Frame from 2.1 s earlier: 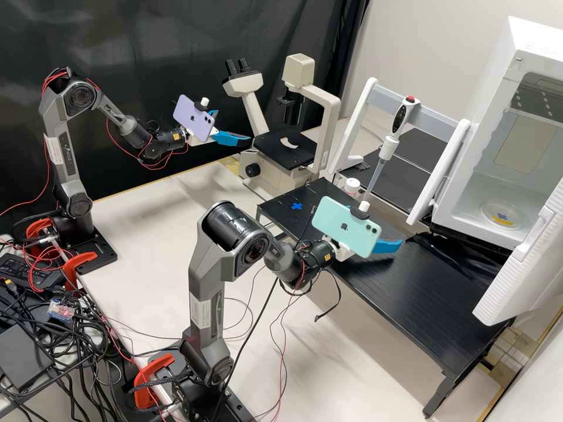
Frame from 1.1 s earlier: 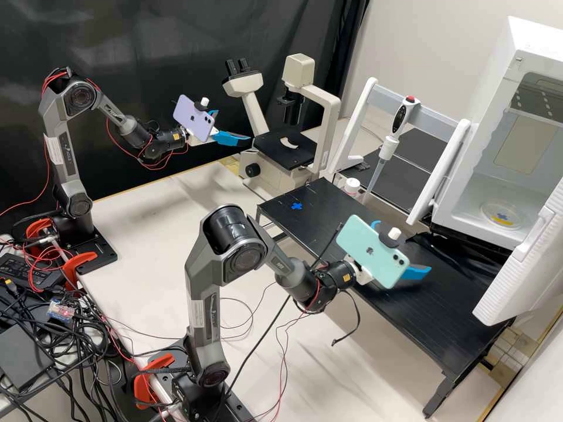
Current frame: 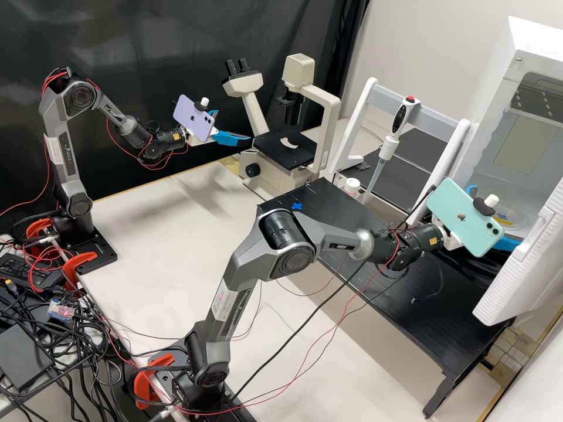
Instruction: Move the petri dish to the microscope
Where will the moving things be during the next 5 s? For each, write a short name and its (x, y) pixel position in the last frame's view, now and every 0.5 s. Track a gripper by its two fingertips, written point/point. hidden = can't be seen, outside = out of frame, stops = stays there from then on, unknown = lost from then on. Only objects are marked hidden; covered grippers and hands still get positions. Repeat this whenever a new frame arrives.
clear petri dish with yellow contents: (502, 215) (502, 215) (502, 215) (502, 215) (502, 215) (502, 215) (502, 215) (503, 215) (503, 215) (500, 217) (486, 217)
robot's right gripper: (526, 243)/(481, 190) (530, 233)/(486, 185) (528, 240)/(481, 200) (531, 238)/(483, 200) (531, 229)/(481, 191) (525, 230)/(475, 193) (522, 225)/(485, 199) (524, 233)/(488, 206) (524, 235)/(486, 208) (520, 241)/(482, 212) (511, 241)/(473, 211)

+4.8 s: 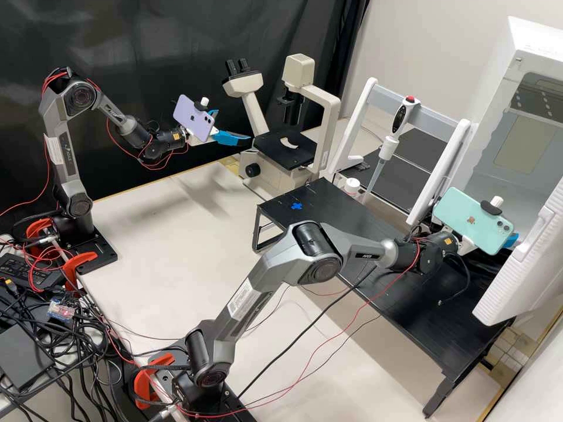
clear petri dish with yellow contents: (495, 220) (472, 213) (411, 187) (335, 157) (291, 143) (286, 143) hidden hidden hidden hidden hidden
robot's right gripper: (515, 238)/(477, 209) (503, 237)/(463, 206) (434, 194)/(391, 169) (345, 156)/(301, 146) (306, 140)/(265, 137) (302, 145)/(265, 141) (308, 155)/(273, 148) (306, 153)/(272, 144) (309, 152)/(276, 144) (308, 150)/(275, 143) (310, 154)/(264, 142)

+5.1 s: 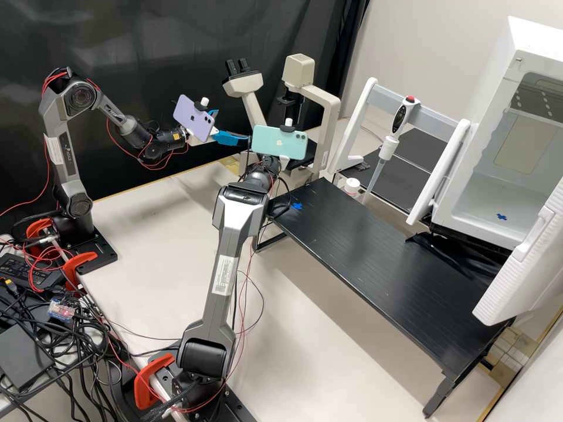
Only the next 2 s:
robot's right gripper: (308, 154)/(263, 144) (305, 156)/(259, 146) (297, 158)/(248, 148) (312, 162)/(257, 151) (365, 205)/(309, 179)

